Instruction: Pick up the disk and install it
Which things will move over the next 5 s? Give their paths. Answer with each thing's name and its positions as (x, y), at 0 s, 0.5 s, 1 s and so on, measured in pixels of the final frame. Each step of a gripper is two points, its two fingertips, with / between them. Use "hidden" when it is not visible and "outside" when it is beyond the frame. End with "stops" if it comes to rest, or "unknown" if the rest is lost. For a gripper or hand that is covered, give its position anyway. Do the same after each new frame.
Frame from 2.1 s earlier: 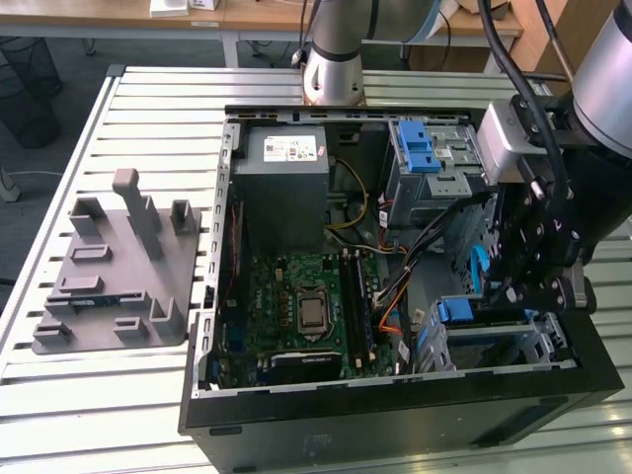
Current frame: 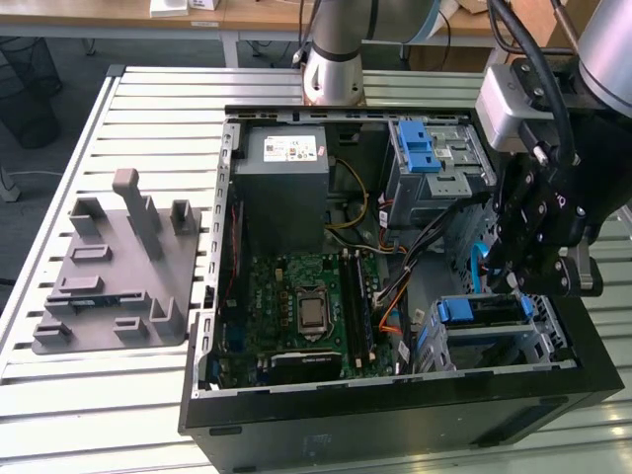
gripper: (499, 291)/(506, 310) (497, 288)/(503, 307) (495, 284)/(501, 302) (494, 282)/(499, 301) (492, 286)/(498, 304) (492, 289)/(497, 304) (495, 295)/(497, 300) (496, 298)/(498, 303) (495, 301)/(496, 306) (493, 305)/(495, 310) (493, 307)/(494, 312)

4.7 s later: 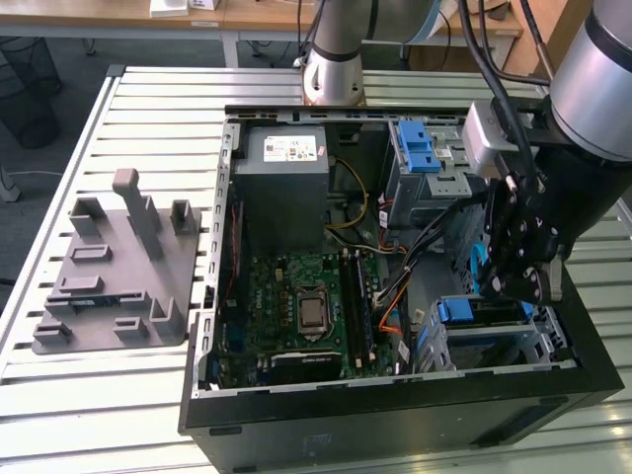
gripper: (493, 306)/(494, 311) (493, 308)/(494, 313) (492, 310)/(494, 315) (493, 311)/(494, 316) (492, 312)/(494, 317) (492, 313)/(493, 318) (491, 314)/(492, 319) (491, 314)/(492, 320) stops

